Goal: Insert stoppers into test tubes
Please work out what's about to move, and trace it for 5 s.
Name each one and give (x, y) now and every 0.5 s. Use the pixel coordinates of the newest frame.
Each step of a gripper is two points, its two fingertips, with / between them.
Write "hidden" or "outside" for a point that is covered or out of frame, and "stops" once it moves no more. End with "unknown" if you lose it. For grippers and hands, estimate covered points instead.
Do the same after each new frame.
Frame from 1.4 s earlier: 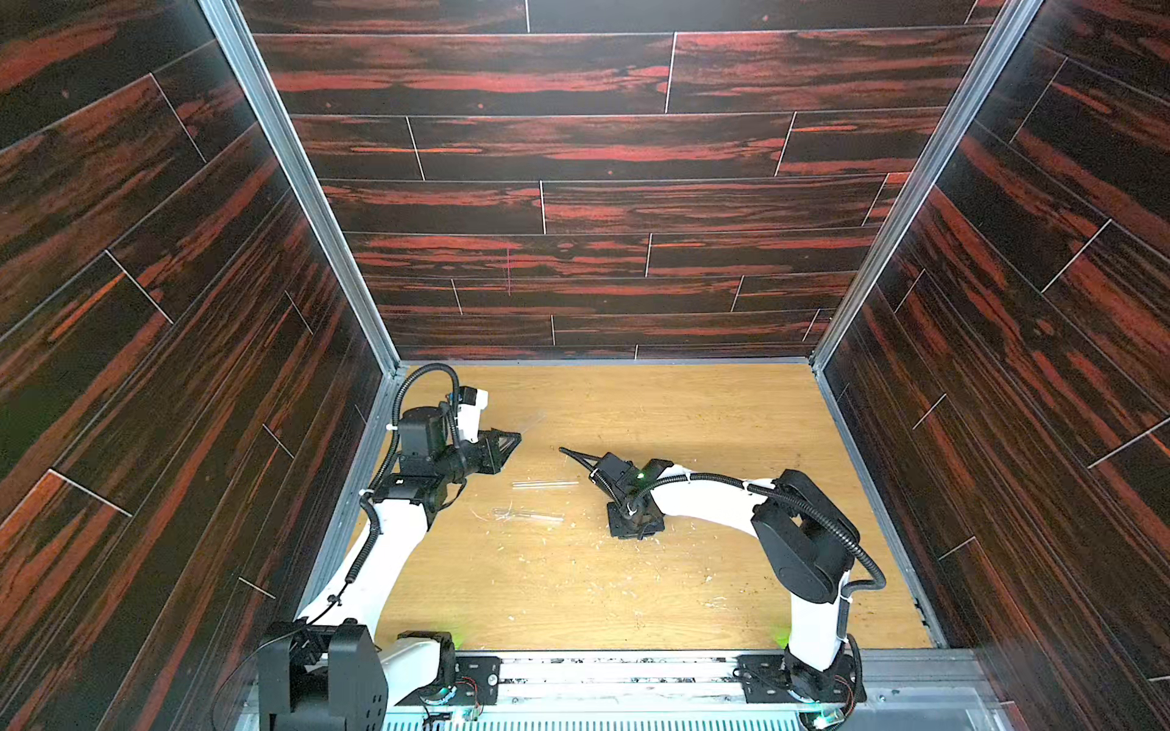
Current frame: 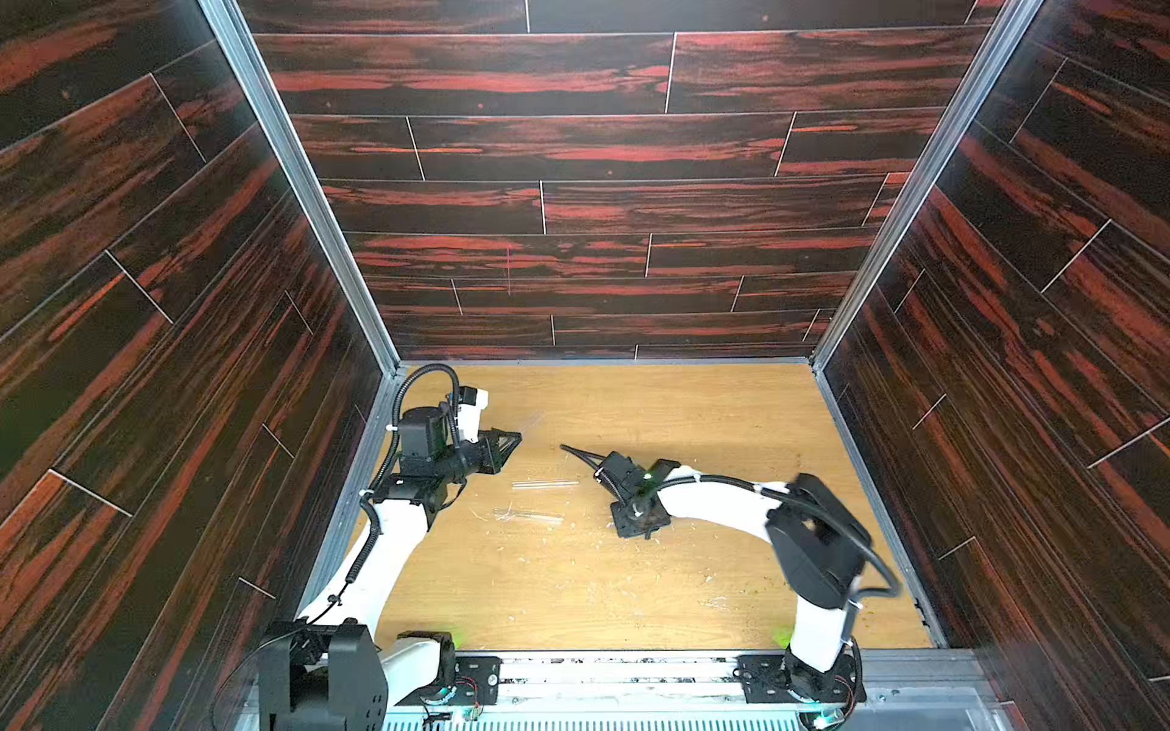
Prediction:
clear test tube: (530, 424) (552, 445) (579, 476) (598, 501) (603, 506) (606, 509) stops
robot's left gripper: (514, 436)/(519, 437) (531, 447)/(535, 448) (565, 482)/(567, 485) (574, 496)/(576, 499) (579, 503)/(581, 506) (581, 505)/(583, 508) (583, 506)/(585, 509) stops
robot's right gripper: (632, 518)/(639, 516) (634, 495)/(638, 490) (634, 498)/(637, 490) (636, 499)/(638, 491) (635, 501)/(637, 493) (634, 502)/(636, 494) (634, 504)/(636, 496) (635, 505)/(636, 496) (635, 503)/(636, 495) (635, 503)/(636, 495) (614, 506)/(616, 484)

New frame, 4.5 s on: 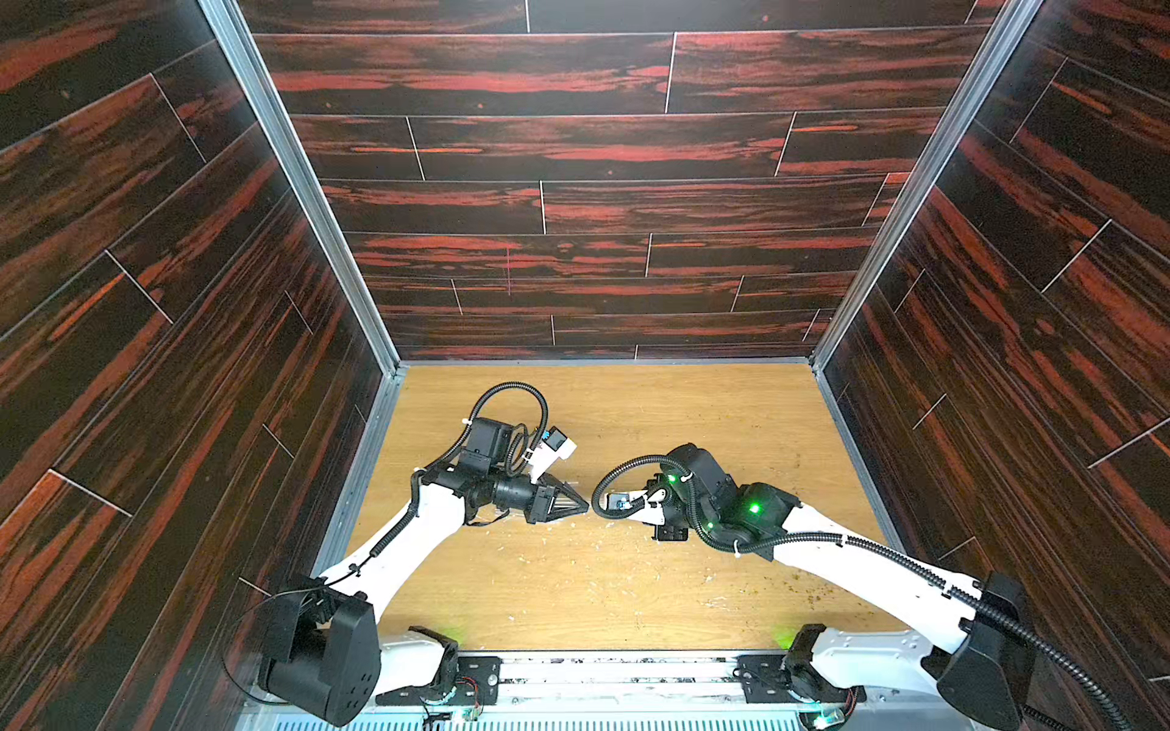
clear test tube: (611, 510) (612, 512) (604, 498) (591, 473) stops
robot's left gripper: (586, 505)/(588, 508) (591, 506)/(592, 509) (581, 498)/(583, 501) (566, 478)/(568, 480) (566, 462)/(567, 464) (567, 473)/(569, 475) stops
robot's right gripper: (635, 503)/(636, 495) (615, 506)/(617, 485) (614, 511)/(618, 482) (644, 476)/(656, 449) (638, 485)/(645, 464) (637, 477)/(640, 460) (630, 472)/(632, 459) (628, 471)/(629, 460) stops

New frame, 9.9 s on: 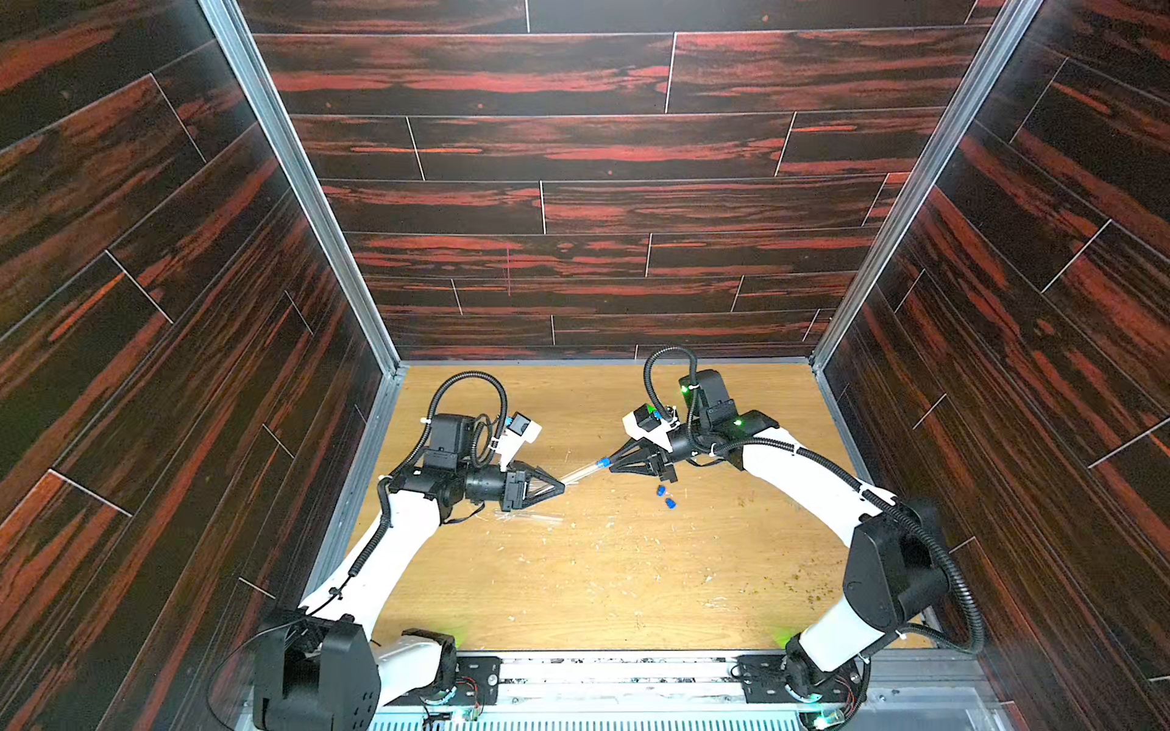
clear test tube: (581, 471) (581, 467) (580, 460) (584, 466) (597, 500) (599, 504) (595, 501) (581, 492) (631, 442) (692, 420) (702, 442)
blue stopper: (603, 462) (604, 458) (603, 451) (606, 460) (620, 499) hidden hidden hidden hidden hidden hidden
robot's left gripper: (564, 487)/(565, 489) (566, 487)/(567, 489) (559, 469)/(561, 472) (566, 469)/(568, 472) (573, 502)/(574, 507) (576, 504)/(577, 509) (576, 504)/(577, 511) (542, 471)/(559, 502) (487, 449)/(522, 465) stops
robot's right gripper: (606, 470)/(605, 463) (616, 482)/(614, 466) (670, 487)/(678, 466) (691, 487)/(716, 459) (633, 510)/(641, 474) (614, 511)/(616, 493) (614, 503)/(615, 495) (621, 496)/(622, 489) (664, 463)/(668, 458) (713, 446)/(719, 444) (717, 463)/(722, 462)

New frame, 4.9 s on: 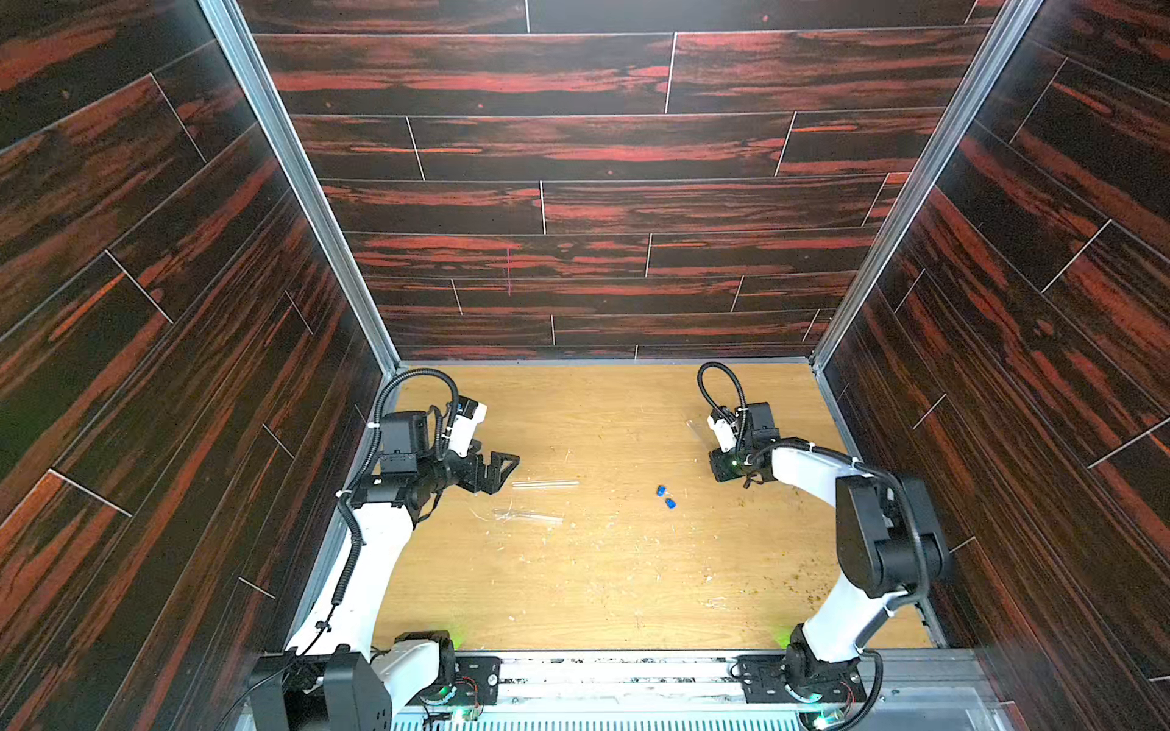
robot's left gripper: (480, 445)/(516, 460) (481, 447)/(517, 465) (480, 448)/(515, 467) (479, 451)/(514, 470) (480, 452)/(514, 471) (478, 453)/(513, 473) (443, 452)/(483, 473) (415, 446)/(462, 459) (397, 444)/(447, 448) stops
robot's right gripper: (717, 460)/(722, 458) (714, 465)/(722, 463) (711, 466)/(725, 463) (704, 453)/(726, 445) (729, 420)/(778, 416) (704, 428)/(749, 422) (598, 465)/(631, 441) (543, 483)/(566, 462) (532, 510)/(549, 492) (540, 517)/(550, 504) (547, 515)/(552, 508)

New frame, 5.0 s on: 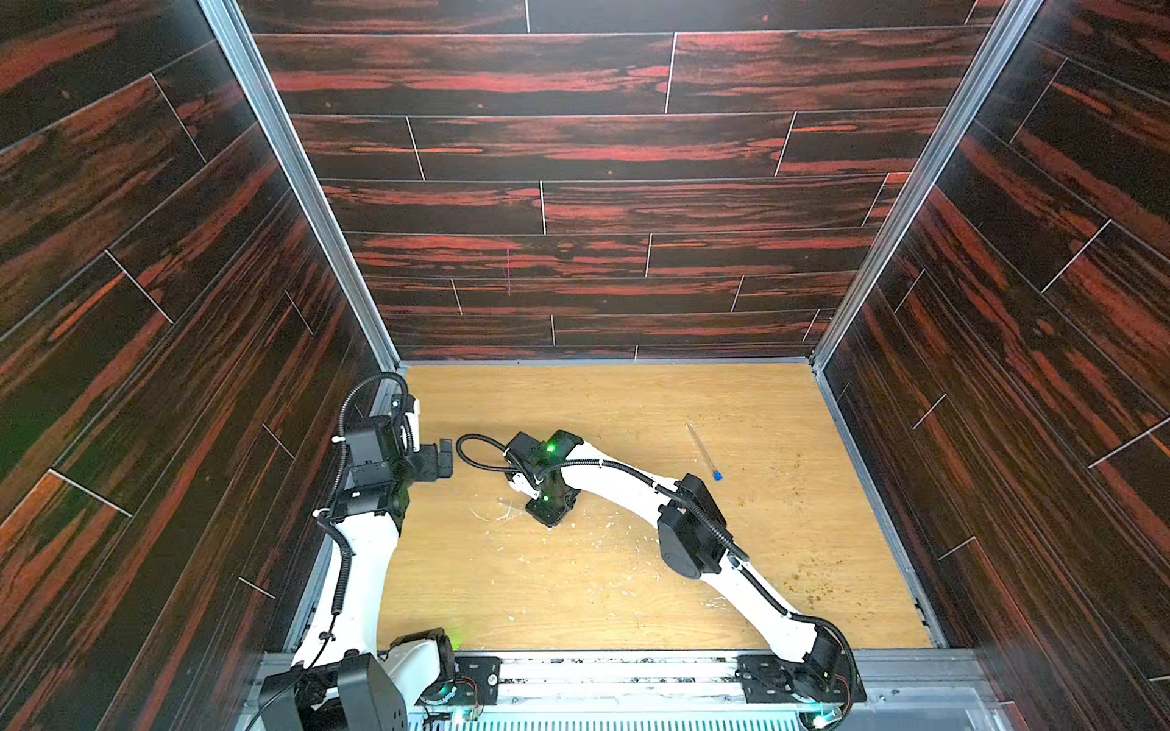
clear test tube: (530, 514) (532, 512) (556, 513) (575, 485) (573, 481) (572, 482) (574, 488) stops
robot's left gripper: (397, 443)/(447, 444) (399, 443)/(448, 444) (416, 442)/(462, 445) (462, 439)/(496, 445) (520, 462)/(539, 477) (552, 482)/(563, 496) (569, 489)/(575, 499) (571, 489)/(574, 494) (572, 489)/(574, 492) (572, 489)/(574, 492) (560, 486)/(563, 489)
robot's right gripper: (547, 515)/(552, 508) (550, 518)/(553, 514) (573, 524)/(576, 519) (608, 476)/(612, 470) (615, 479)/(618, 473) (607, 483)/(610, 477) (605, 487)/(607, 481) (602, 490)/(604, 484) (601, 490)/(603, 484) (601, 492)/(603, 483) (603, 504)/(613, 476)

